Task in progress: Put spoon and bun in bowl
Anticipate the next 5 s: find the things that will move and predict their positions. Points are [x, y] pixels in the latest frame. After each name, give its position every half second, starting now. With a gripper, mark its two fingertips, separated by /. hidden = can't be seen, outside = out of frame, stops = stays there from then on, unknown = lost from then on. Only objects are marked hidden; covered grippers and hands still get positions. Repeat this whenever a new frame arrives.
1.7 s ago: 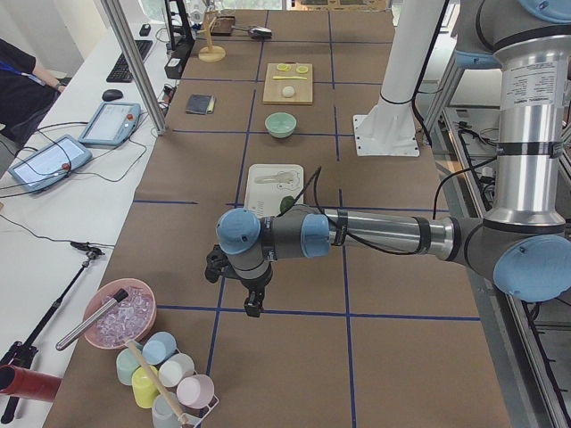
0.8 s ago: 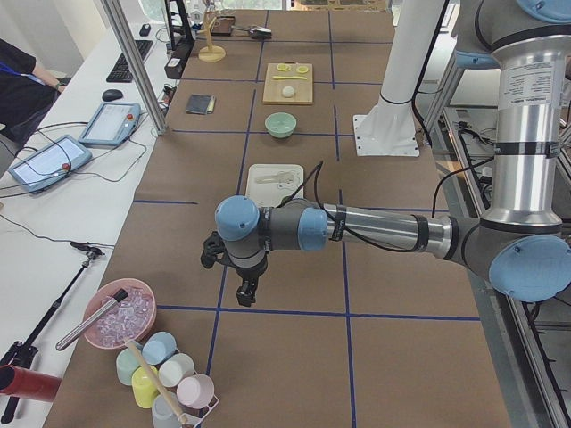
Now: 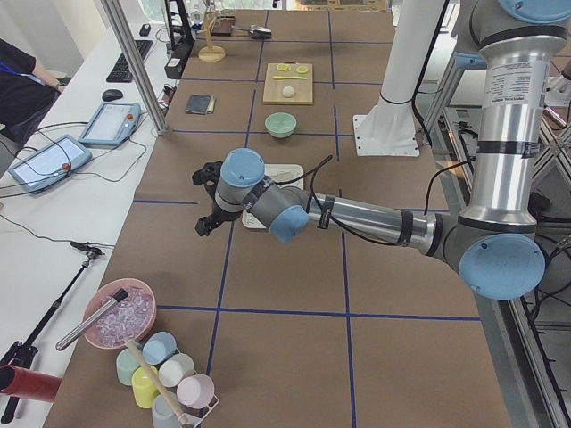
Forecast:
white spoon: [275, 178] hidden hidden hidden [275, 178] [275, 178] [275, 178] [275, 178] [275, 171] [274, 154] [271, 135]
robot's left gripper: [209, 235]/[235, 220] [210, 194]/[235, 181] [218, 185]/[238, 170] [243, 192]/[254, 174] [266, 186]/[268, 173] [269, 183]/[269, 173] [271, 184]/[271, 175] [270, 183]/[271, 176] [269, 181]/[269, 178] [269, 158]/[269, 155] [269, 135]/[267, 133]

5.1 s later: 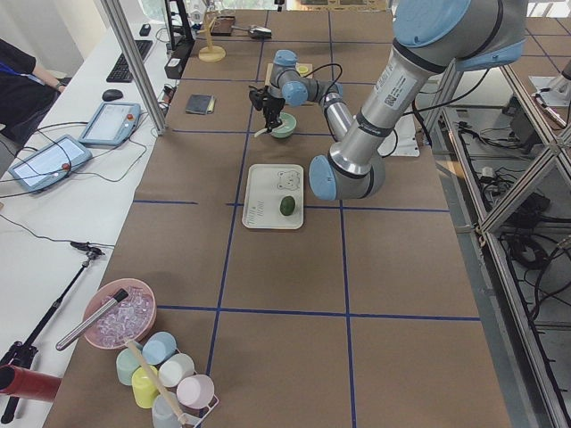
white round bun: hidden hidden hidden hidden hidden [288, 91] [288, 91] [288, 91] [286, 94] [282, 100] [277, 106]
robot's left gripper: [269, 132]/[267, 130] [275, 128]/[273, 125] [278, 128]/[274, 120] [277, 135]/[279, 120] [237, 165]/[251, 150] [211, 244]/[228, 224] [240, 295]/[251, 266] [259, 306]/[267, 275] [259, 304]/[267, 273] stops
robot's right gripper: [281, 13]/[278, 7] [281, 13]/[278, 7] [281, 14]/[278, 7] [279, 12]/[276, 5] [279, 14]/[274, 8] [279, 35]/[276, 30] [286, 68]/[284, 60] [289, 91]/[286, 81] [288, 96]/[286, 88] [286, 94]/[285, 93] [278, 100]/[278, 99]

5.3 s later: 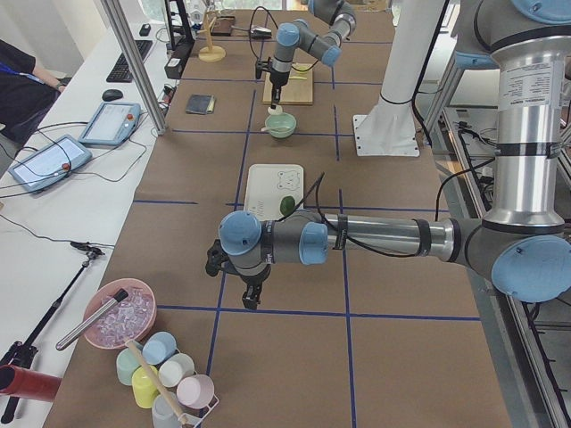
white round bun: [275, 110] [279, 122] stops
robot's left gripper: [257, 301]/[266, 270] [256, 300]/[265, 269] [256, 300]/[265, 269] [255, 300]/[264, 270] [256, 302]/[266, 271] [258, 303]/[267, 272] [262, 300]/[271, 269] [263, 305]/[272, 274] [261, 312]/[271, 281] stops
robot's right gripper: [273, 109]/[273, 108] [277, 120]/[277, 116] [273, 116]/[272, 104] [256, 85]/[254, 74] [256, 40]/[251, 31] [280, 19]/[276, 10] [293, 14]/[291, 6] stops

